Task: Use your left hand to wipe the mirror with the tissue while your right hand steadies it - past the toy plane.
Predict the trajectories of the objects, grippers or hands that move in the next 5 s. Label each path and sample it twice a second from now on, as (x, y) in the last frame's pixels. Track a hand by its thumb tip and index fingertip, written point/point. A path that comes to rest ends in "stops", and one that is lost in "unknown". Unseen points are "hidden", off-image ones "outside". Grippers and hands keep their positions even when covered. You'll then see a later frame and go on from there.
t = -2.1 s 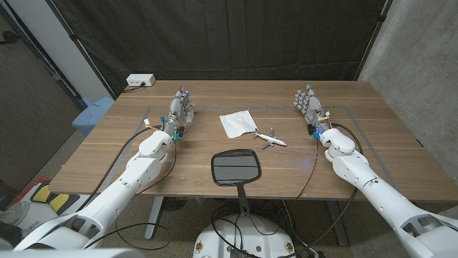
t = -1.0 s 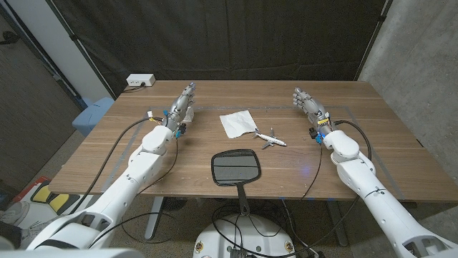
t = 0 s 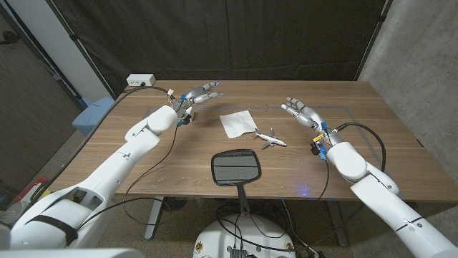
left robot hand: (218, 83)/(223, 93) (223, 95)/(227, 92) (229, 107)/(232, 91) (228, 114)/(233, 93) (224, 116)/(233, 94) (223, 117)/(233, 96) (222, 119)/(234, 100) (223, 123)/(235, 107) (224, 126)/(235, 115) (226, 126)/(233, 118) (226, 125)/(231, 120)
right robot hand: (282, 105)/(288, 99) (271, 118)/(281, 107) (260, 131)/(275, 115) (254, 145)/(264, 126) (248, 156)/(254, 137) (247, 165)/(251, 147) (249, 173)/(247, 157) (250, 179)/(246, 163) (254, 183)/(246, 167) (256, 187)/(245, 170) (256, 187)/(245, 171)

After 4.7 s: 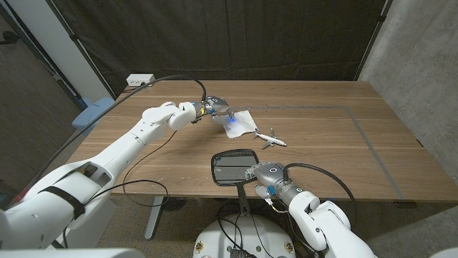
white tissue: (238, 123) (238, 123) (239, 123) (240, 123) (241, 121) (240, 120) (239, 120) (242, 120) (244, 128) (244, 135) (243, 141)
black hand mirror: (237, 172) (236, 171) (237, 172) (237, 172) (238, 173) (238, 172) (238, 172) (237, 173) (238, 170) (240, 167) (243, 163)
left robot hand: (226, 125)/(232, 119) (226, 125)/(230, 121) (227, 128)/(233, 120) (230, 131)/(238, 119) (235, 129)/(240, 120) (234, 125)/(238, 119) (234, 122)/(237, 118) (235, 121)/(239, 118) (236, 127)/(241, 125) (237, 133)/(241, 133) (236, 138)/(241, 138)
right robot hand: (256, 188)/(245, 171) (256, 186)/(245, 171) (257, 186)/(245, 171) (258, 186)/(245, 171) (258, 186)/(246, 171) (258, 186)/(247, 171) (257, 186)/(247, 171) (256, 186)/(246, 171) (257, 184)/(247, 168) (259, 182)/(250, 165) (261, 178)/(253, 162)

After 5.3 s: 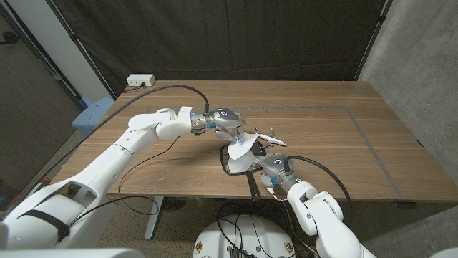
white tissue: (242, 145) (246, 147) (248, 151) (247, 155) (242, 162) (237, 168) (237, 164) (244, 157) (248, 151) (249, 148) (239, 116)
left robot hand: (236, 141)/(240, 142) (239, 144)/(244, 145) (240, 147)/(246, 150) (240, 151)/(245, 152) (235, 156)/(240, 158) (230, 161)/(235, 165) (230, 158)/(235, 161) (237, 151)/(241, 153) (240, 146)/(245, 148) (241, 145)/(246, 145) (232, 118)/(236, 115)

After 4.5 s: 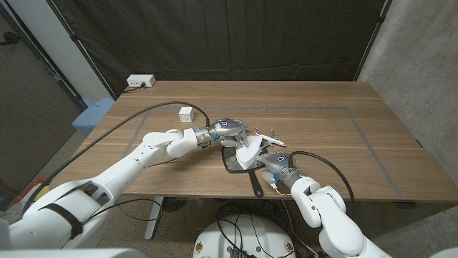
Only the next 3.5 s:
white tissue: (249, 148) (239, 116) (231, 90) (226, 90) (222, 91) (219, 92) (215, 94) (213, 108)
left robot hand: (241, 145)/(246, 145) (232, 118)/(236, 115) (223, 96)/(227, 90) (220, 97)/(223, 91) (216, 97)/(218, 92) (215, 99)/(216, 94) (213, 101)/(214, 96) (217, 100)/(213, 91)
right robot hand: (263, 173)/(257, 158) (264, 173)/(257, 158) (264, 170)/(256, 155) (263, 158)/(257, 143) (262, 146)/(258, 131) (264, 134)/(264, 117) (266, 118)/(267, 104) (270, 110)/(271, 97)

